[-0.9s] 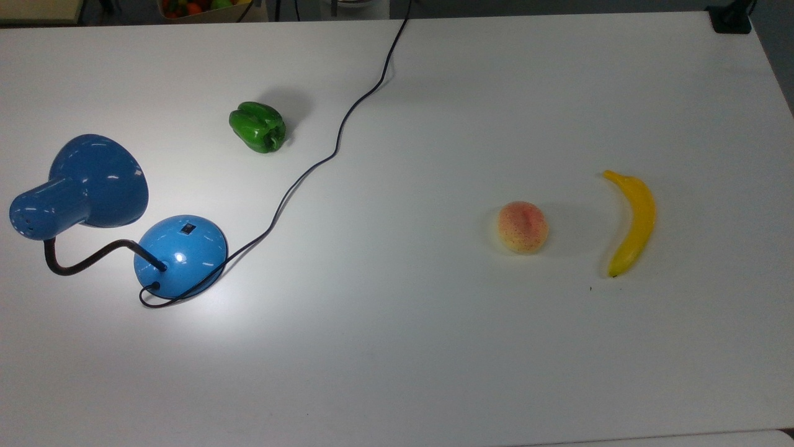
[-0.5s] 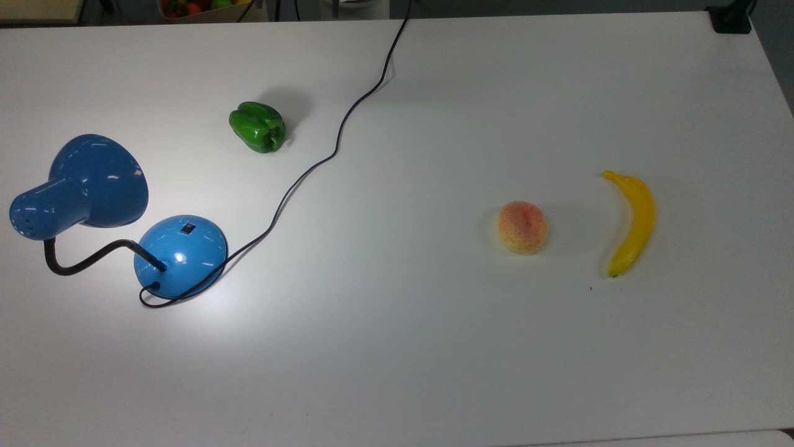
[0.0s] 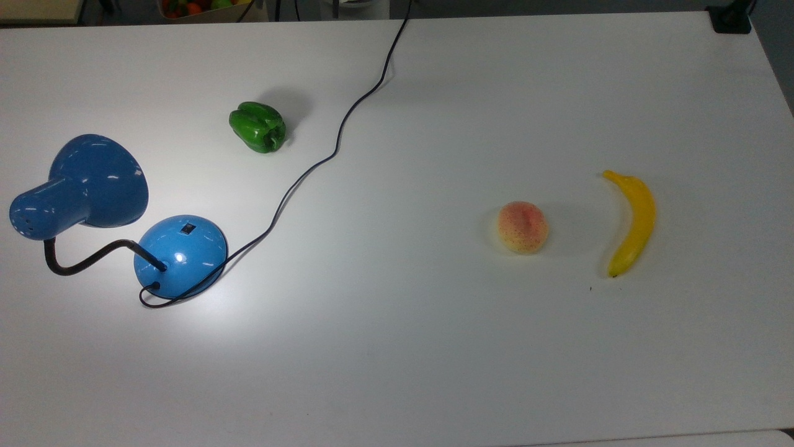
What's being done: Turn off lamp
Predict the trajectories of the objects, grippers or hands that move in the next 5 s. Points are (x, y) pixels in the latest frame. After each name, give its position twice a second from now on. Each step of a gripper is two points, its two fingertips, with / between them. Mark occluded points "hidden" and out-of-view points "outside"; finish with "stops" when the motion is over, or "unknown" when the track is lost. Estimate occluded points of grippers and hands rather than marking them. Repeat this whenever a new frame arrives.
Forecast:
black robot gripper: (277, 20)/(336, 17) (277, 21)/(313, 22) (285, 22)/(300, 23) (279, 41)/(285, 42) (257, 87)/(263, 88) (228, 133)/(234, 135) (207, 169)/(212, 171) (189, 200)/(195, 202) (181, 218)/(187, 220) (183, 226)/(188, 228) (184, 230)/(189, 232)

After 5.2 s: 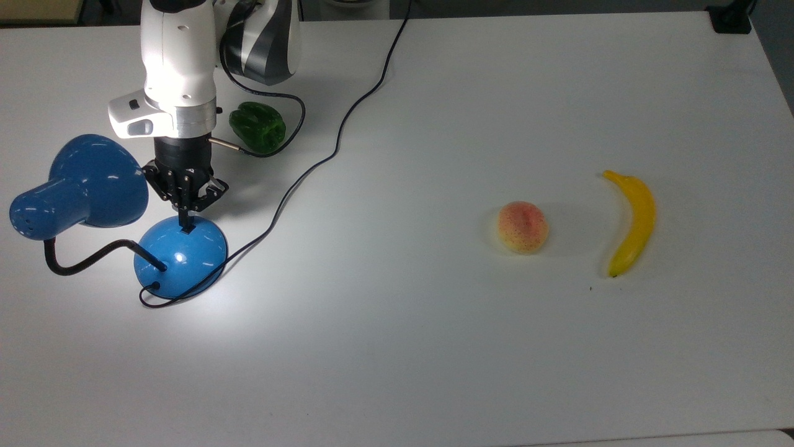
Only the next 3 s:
black robot gripper: (184, 231)/(189, 232) (185, 231)/(190, 232) (201, 202)/(208, 205) (243, 164)/(250, 166) (292, 99)/(298, 100) (305, 37)/(318, 38) (288, 29)/(325, 31)

